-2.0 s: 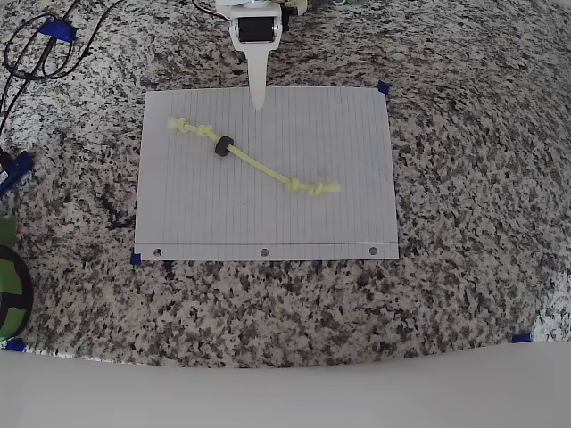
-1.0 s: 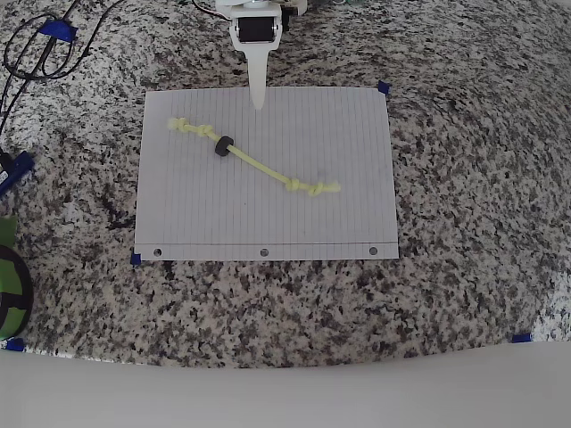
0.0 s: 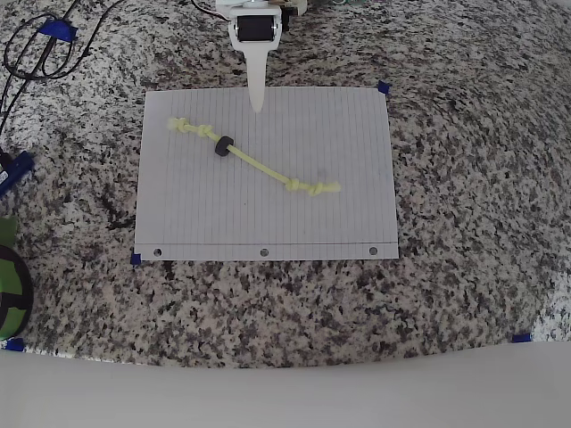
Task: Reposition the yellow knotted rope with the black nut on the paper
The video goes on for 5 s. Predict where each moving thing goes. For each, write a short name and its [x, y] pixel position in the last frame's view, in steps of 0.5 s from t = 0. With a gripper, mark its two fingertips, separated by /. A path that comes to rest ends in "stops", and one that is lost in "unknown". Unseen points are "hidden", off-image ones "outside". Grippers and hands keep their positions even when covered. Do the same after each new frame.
yellow knotted rope with black nut: [248, 159] [248, 159] [248, 159] [248, 159] [248, 159] [248, 159] [247, 160] [247, 161] [241, 158] [215, 141] [190, 124]
white robot gripper: [257, 112]/[257, 109] [250, 99]/[251, 95] [227, 120]/[229, 112] [214, 127]/[220, 101] [190, 127]/[201, 97] [176, 137]/[188, 103] [175, 136]/[184, 110] [176, 131]/[182, 115] [173, 124]/[177, 116] [152, 107]/[156, 101] [131, 91]/[136, 85]

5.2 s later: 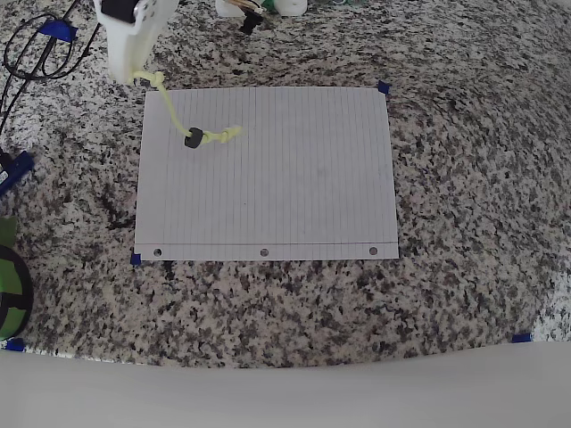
yellow knotted rope with black nut: [179, 117] [162, 119] [145, 120] [217, 124] [275, 127] [275, 139] [277, 175] stops
white robot gripper: [123, 84]/[128, 78] [109, 89]/[114, 83] [95, 94]/[101, 88] [199, 118]/[201, 112] [287, 138]/[284, 124] [296, 153]/[284, 108] [291, 148]/[276, 93] [271, 136]/[265, 96] [277, 137]/[264, 101] [286, 137]/[264, 104] [283, 132]/[266, 106]

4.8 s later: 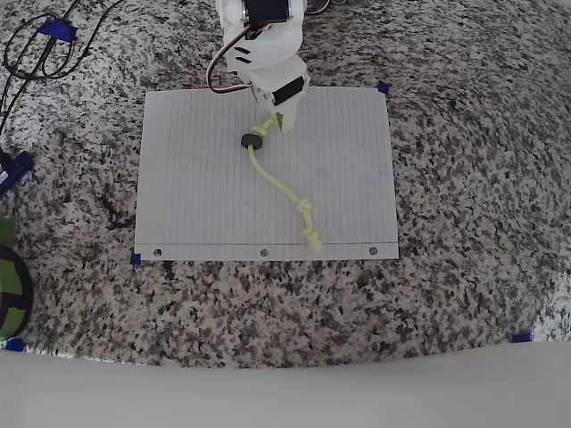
yellow knotted rope with black nut: [277, 175] [277, 175] [278, 175] [278, 176] [272, 168] [269, 141] [279, 127] [313, 122] [354, 104] [347, 104] [306, 122]
white robot gripper: [285, 132]/[265, 104] [281, 133]/[267, 110] [279, 122]/[272, 114] [279, 117]/[272, 111] [284, 104]/[277, 100] [292, 84]/[284, 82] [301, 77]/[294, 75] [337, 73]/[329, 72] [373, 59]/[365, 59] [353, 65]/[347, 58] [294, 89]/[293, 68]

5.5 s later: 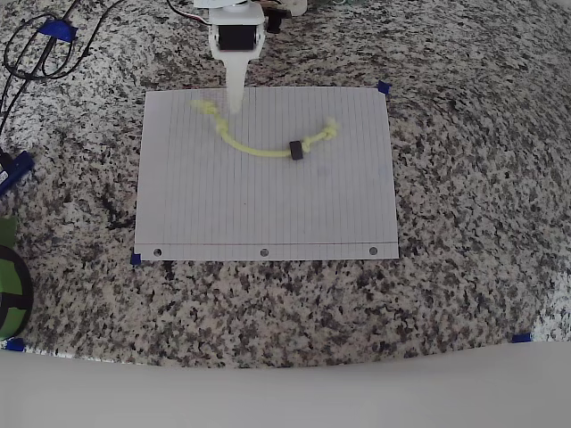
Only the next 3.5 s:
white robot gripper: [235, 113]/[239, 78] [230, 113]/[236, 78] [224, 104]/[230, 82] [229, 105]/[230, 101] [232, 106]/[232, 102] [235, 105]/[236, 102] [237, 104]/[238, 100] [240, 102]/[240, 99]

